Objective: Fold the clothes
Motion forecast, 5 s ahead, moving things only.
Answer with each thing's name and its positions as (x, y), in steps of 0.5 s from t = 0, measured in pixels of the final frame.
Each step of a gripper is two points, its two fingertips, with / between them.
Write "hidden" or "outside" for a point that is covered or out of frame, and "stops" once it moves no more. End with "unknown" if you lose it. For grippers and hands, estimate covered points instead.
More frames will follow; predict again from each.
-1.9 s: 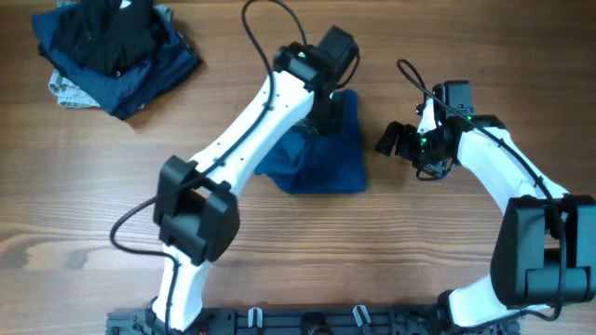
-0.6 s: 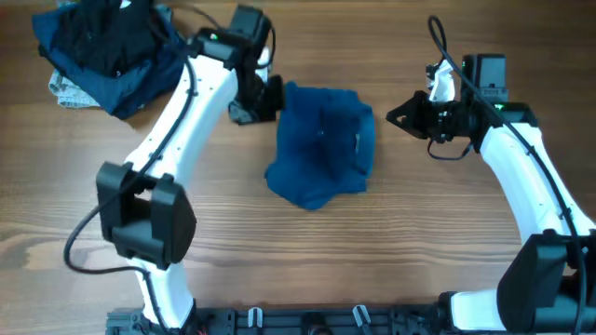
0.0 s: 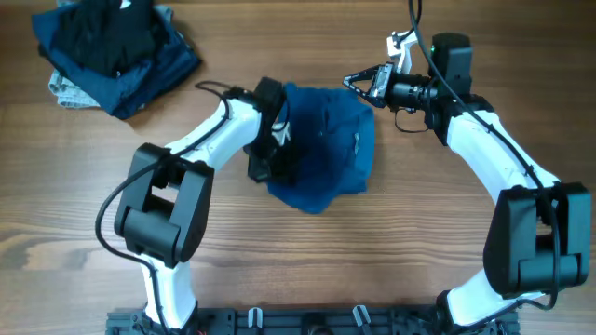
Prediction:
blue button shirt: (322, 147) (322, 148) (322, 149) (322, 148) (321, 148) (321, 148) (323, 149) (320, 125) (278, 63) (208, 23) (164, 25)
robot's left gripper: (291, 184)/(291, 184) (282, 133)/(288, 132) (311, 107)/(312, 107) (264, 99)/(278, 93) (256, 139)/(288, 131) (267, 137)/(298, 133) (289, 139)/(318, 136) (307, 132)/(308, 132) (264, 44)/(266, 44) outside outside
robot's right gripper: (345, 82)/(345, 82) (345, 81)/(345, 81) (385, 71)/(385, 71) (382, 80)/(382, 80) (383, 95)/(388, 104) (408, 144)/(443, 167) (401, 138)/(434, 160) (394, 139)/(428, 160) (394, 145)/(428, 165) (394, 150)/(428, 171) (394, 151)/(428, 173)

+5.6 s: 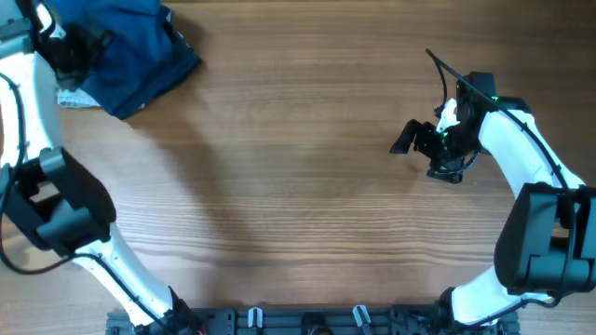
robot's left gripper: (86, 65)/(113, 33) (71, 77)/(96, 37) (108, 65)/(114, 56) (137, 50)/(142, 37) (109, 3)/(110, 2) (85, 1)/(85, 1) (42, 26)/(42, 25) (100, 2)/(100, 2) (100, 8)/outside (47, 23)/outside (140, 69)/(190, 53)
robot's right gripper: (393, 152)/(427, 173) (393, 150)/(427, 171) (393, 153)/(427, 173) (393, 152)/(427, 173) (392, 151)/(427, 172) (392, 156)/(427, 177) (392, 158)/(427, 177) (392, 158)/(427, 177) (393, 154)/(427, 173) (427, 128)/(471, 145) (456, 178)/(506, 193)

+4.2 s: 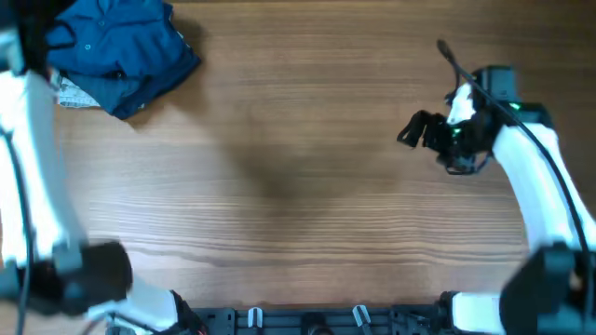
robot's left gripper: outside (65, 62)/(115, 31) (186, 80)/(232, 71) stops
robot's right gripper: (402, 137)/(438, 155) (440, 149)/(487, 163) (471, 182)/(526, 200) (481, 181)/(537, 202) (480, 181)/(537, 202) (488, 184)/(545, 204) (453, 166)/(501, 174) (448, 164)/(502, 165) (437, 165)/(490, 162) (427, 172)/(478, 169) (427, 172)/(478, 169)

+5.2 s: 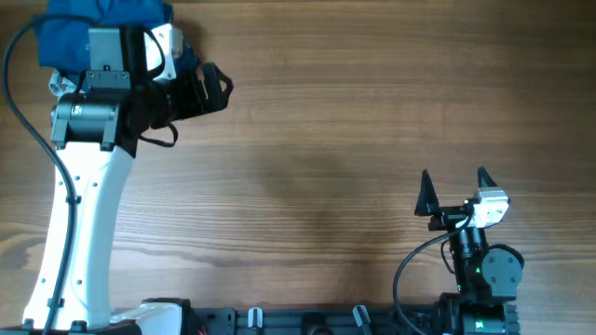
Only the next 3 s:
robot's left gripper: (186, 98)/(231, 87) (205, 111)/(253, 115) (182, 172)/(228, 179) (178, 173)/(225, 183) (168, 172)/(217, 182) (167, 172)/(216, 180) (164, 177)/(212, 181)

